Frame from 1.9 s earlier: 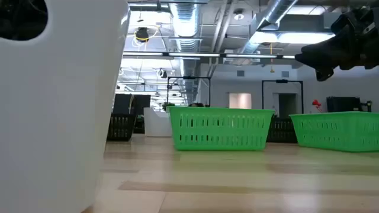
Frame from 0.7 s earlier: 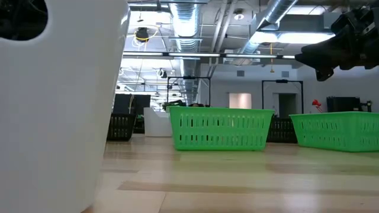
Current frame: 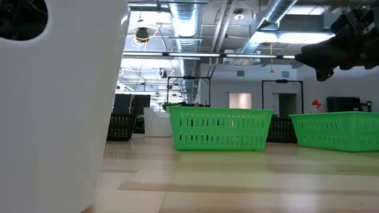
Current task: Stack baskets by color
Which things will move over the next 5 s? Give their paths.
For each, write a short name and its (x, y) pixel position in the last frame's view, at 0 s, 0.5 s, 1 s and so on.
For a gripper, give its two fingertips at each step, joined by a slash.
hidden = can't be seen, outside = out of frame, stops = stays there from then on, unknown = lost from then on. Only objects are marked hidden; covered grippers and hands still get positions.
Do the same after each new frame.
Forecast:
robot's left gripper: (90, 52)/(74, 35) (96, 57)/(87, 41) (97, 60)/(90, 42) (97, 65)/(96, 49) (98, 60)/(96, 43) (98, 63)/(97, 47) stops
robot's right gripper: (300, 54)/(294, 61) (300, 38)/(294, 52) (294, 43)/(291, 56) (295, 32)/(292, 45) (296, 7)/(294, 19) (325, 29)/(321, 44) outside/(377, 22) outside outside outside outside

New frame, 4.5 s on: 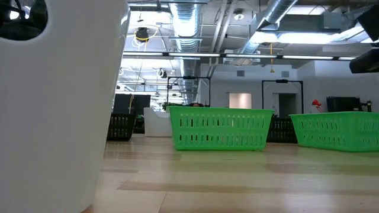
white plastic bin: hidden hidden hidden (184, 11) (176, 43) (169, 75) (178, 86) (181, 88) (181, 89) (182, 89) (184, 91)
robot's right gripper: outside outside outside (199, 15)/(199, 15) (185, 57)/(185, 57) (178, 72)/(178, 72) (185, 83)/(185, 83) (187, 84)/(187, 84) stops

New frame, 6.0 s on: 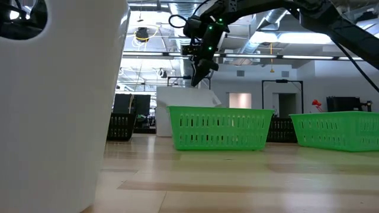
robot's right gripper: (192, 87)/(191, 86) (191, 84)/(189, 82) (190, 77)/(188, 75) (189, 97)/(188, 96) (185, 101)/(184, 100) (184, 101)/(183, 100) (182, 100)/(182, 99) (181, 112)/(181, 111) (183, 111)/(182, 110) (181, 111)/(181, 110) (179, 111)/(179, 110)

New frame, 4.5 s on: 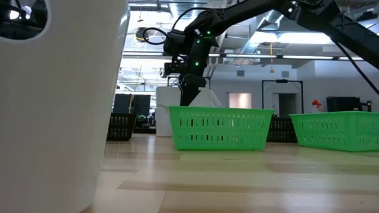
white plastic bin: (188, 101) (188, 101) (188, 101) (188, 101) (188, 101) (189, 101) (190, 102) (191, 103) (191, 103) (190, 107) (189, 115)
robot's right gripper: (181, 111)/(181, 110) (179, 111)/(179, 110) (180, 111)/(180, 110) (180, 111)/(180, 110) (182, 119)/(181, 118) (186, 122)/(185, 121) (183, 113)/(183, 112) (183, 112)/(183, 112) (184, 107)/(184, 107) (183, 99)/(183, 99) (178, 100)/(178, 100)

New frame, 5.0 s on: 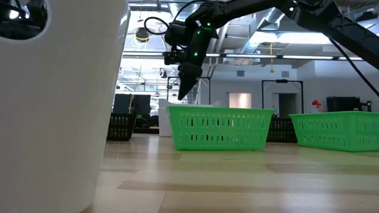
white plastic bin: (50, 101) (50, 101) (50, 101) (50, 101) (50, 101) (50, 101) (55, 96) (87, 66) (125, 29) (161, 6) (183, 52)
robot's right gripper: (178, 100)/(178, 100) (182, 78)/(183, 79) (168, 29)/(165, 32) outside (51, 47)/(21, 23) (82, 93)/(19, 50) (69, 142)/outside (52, 146)/(36, 138) (67, 39)/(66, 38) outside (187, 86)/(187, 86)

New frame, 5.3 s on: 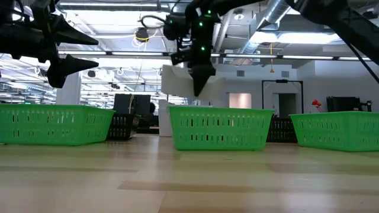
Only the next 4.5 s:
white plastic bin: (194, 83) (191, 91) (193, 102) (194, 106) (195, 109) stops
black slotted basket: (280, 130) (280, 130) (280, 130) (280, 130) (280, 130) (280, 130) (280, 130) (280, 130) (277, 122) (264, 90)
robot's right gripper: (196, 96)/(196, 96) (195, 106)/(195, 106) (198, 112)/(197, 112) (200, 102)/(197, 100) (216, 58)/(218, 60) (256, 62)/(267, 63) (248, 109)/(261, 113) (251, 124)/(265, 128) (258, 127)/(258, 127) (247, 78)/(247, 78)

